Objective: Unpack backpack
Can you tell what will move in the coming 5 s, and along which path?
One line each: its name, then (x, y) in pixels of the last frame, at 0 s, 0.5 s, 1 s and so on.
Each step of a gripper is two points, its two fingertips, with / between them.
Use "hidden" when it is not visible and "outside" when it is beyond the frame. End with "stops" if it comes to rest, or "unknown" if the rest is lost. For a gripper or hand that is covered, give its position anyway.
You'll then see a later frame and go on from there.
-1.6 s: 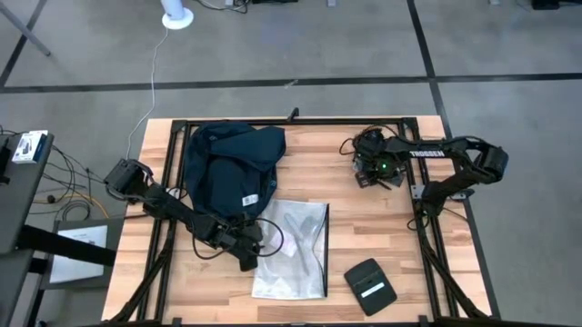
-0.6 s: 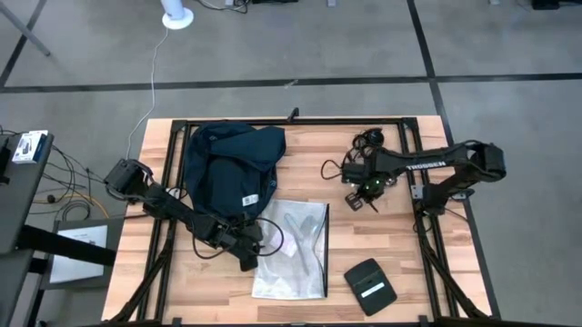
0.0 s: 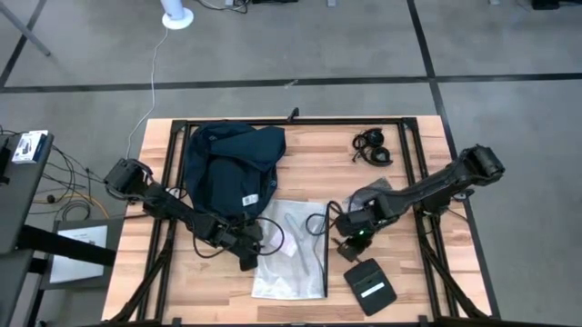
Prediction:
black pen: (348, 251) (342, 251) (336, 252) (336, 251) (337, 250) (338, 250) (340, 252) (312, 254) (295, 251) (281, 248) (277, 249)
right gripper: (347, 246)/(344, 250) (341, 246)/(337, 249) (334, 245)/(331, 249) (333, 244)/(329, 248) (333, 244)/(329, 247) (333, 243)/(329, 246) (334, 243)/(330, 247) (309, 244)/(306, 248) (302, 237)/(303, 249) (302, 230)/(308, 249) (332, 227)/(339, 246)

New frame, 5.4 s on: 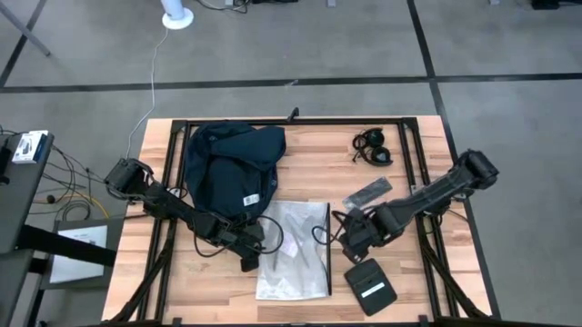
translucent mesh zipper pouch: (294, 251) (294, 251) (294, 251) (294, 251) (294, 251) (294, 251) (294, 251) (293, 245) (293, 222) (296, 204) (296, 204)
desk calculator: (370, 287) (370, 287) (370, 287) (370, 287) (360, 290) (343, 296) (340, 297) stops
black pen: (277, 249) (277, 249) (277, 249) (277, 249) (277, 249) (277, 249) (277, 249) (277, 245) (274, 223) (276, 208) (276, 208)
left gripper: (266, 247)/(265, 250) (266, 242)/(265, 245) (278, 246)/(277, 250) (293, 270)/(292, 273) (284, 282)/(283, 285) (276, 286)/(275, 289) (270, 285)/(269, 288) (266, 285)/(265, 289) (266, 286)/(265, 290) (267, 286)/(267, 289) (275, 283)/(275, 286)
right gripper: (343, 233)/(351, 250) (351, 260)/(366, 275) (361, 272)/(376, 294) (372, 270)/(384, 297) (363, 271)/(376, 295) (340, 275)/(354, 292) (325, 280)/(334, 292) (310, 252)/(314, 259) (305, 217)/(308, 222) (322, 236)/(325, 243) (353, 290)/(355, 299)

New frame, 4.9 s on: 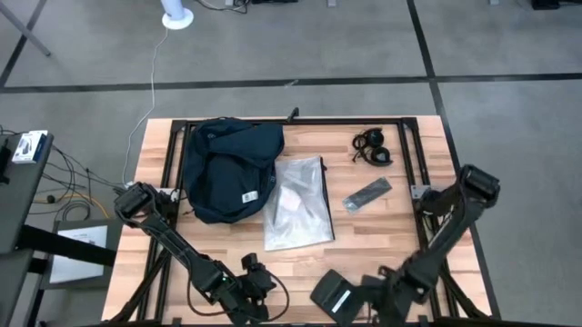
desk calculator: (338, 297) (336, 296) (313, 281) (299, 272) (300, 272) (304, 273) (307, 272) (311, 271) (321, 270) stops
left gripper: (275, 283)/(275, 287) (277, 281)/(277, 284) (271, 286)/(272, 291) (272, 289)/(274, 296) (282, 282)/(286, 289) (292, 280)/(297, 288) (298, 275)/(302, 283) (302, 269)/(306, 277) (301, 270)/(304, 278) (293, 276)/(296, 286) (289, 279)/(293, 289)
right gripper: (356, 289)/(357, 298) (343, 292)/(346, 303) (326, 274)/(330, 286) (313, 256)/(320, 268) (308, 251)/(318, 265) (307, 252)/(317, 267) (306, 256)/(315, 271) (306, 259)/(316, 275) (312, 251)/(323, 270) (315, 246)/(326, 266) (326, 235)/(333, 253)

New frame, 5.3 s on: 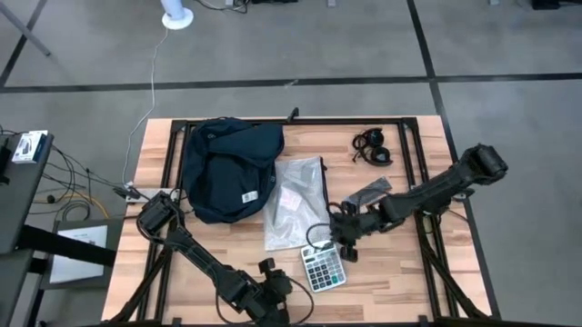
desk calculator: (323, 267) (323, 267) (324, 270) (326, 273) (326, 273) (326, 273) (326, 275) (330, 264) (340, 233) (350, 202) (340, 205)
left gripper: (288, 281)/(292, 290) (291, 278)/(294, 287) (292, 276)/(295, 285) (295, 272)/(299, 282) (303, 267)/(306, 277) (305, 266)/(308, 276) (306, 266)/(309, 276) (299, 261)/(302, 269) (282, 248)/(286, 255) (265, 235)/(269, 241) (267, 223)/(271, 228)
right gripper: (334, 227)/(338, 244) (330, 234)/(335, 249) (329, 237)/(335, 252) (332, 234)/(338, 250) (334, 236)/(339, 251) (329, 243)/(335, 255) (328, 248)/(334, 258) (333, 240)/(337, 250) (342, 216)/(346, 225) (352, 193)/(356, 200) (345, 195)/(348, 203)

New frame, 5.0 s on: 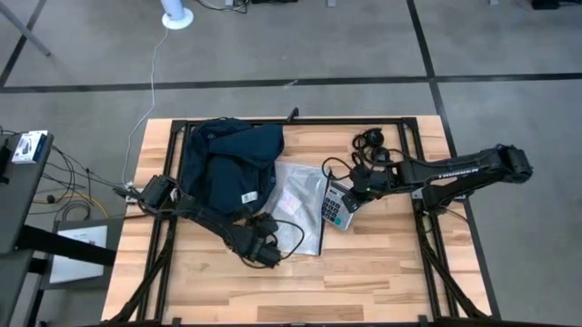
desk calculator: (340, 205) (334, 215) (319, 221) (306, 224) (298, 227) (291, 230) stops
flat dark item in plastic wrapper: hidden (367, 193) (367, 193) (367, 193) (367, 193) (367, 193) (367, 193) (367, 193) (367, 193) (367, 198) (353, 206)
right gripper: (345, 195)/(348, 203) (341, 203)/(344, 210) (330, 209)/(333, 215) (329, 206)/(333, 215) (339, 201)/(343, 212) (348, 196)/(353, 209) (352, 192)/(359, 207) (355, 190)/(363, 205) (357, 192)/(364, 204) (352, 196)/(358, 206) (342, 207)/(348, 215)

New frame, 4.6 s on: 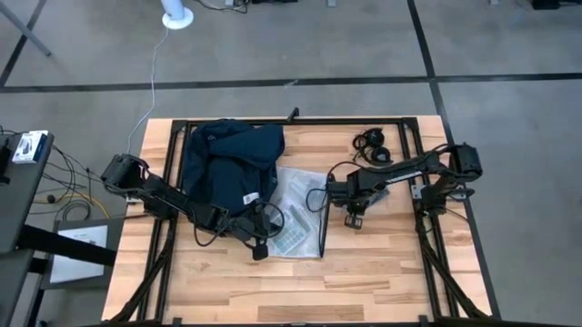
flat dark item in plastic wrapper: (366, 199) (349, 208) (332, 216) (324, 218) (320, 217) (315, 216) (306, 217) (299, 218) stops
left gripper: (276, 226)/(276, 230) (276, 226)/(276, 230) (276, 226)/(276, 230) (277, 226)/(277, 230) (278, 226)/(278, 230) (278, 226)/(278, 230) (270, 214)/(270, 218) (261, 201)/(260, 207) stops
right gripper: (351, 197)/(356, 207) (340, 209)/(346, 217) (330, 222)/(335, 226) (325, 224)/(330, 228) (321, 223)/(326, 228) (318, 222)/(322, 228) (330, 205)/(334, 213) (340, 186)/(344, 195) (331, 180)/(332, 185) stops

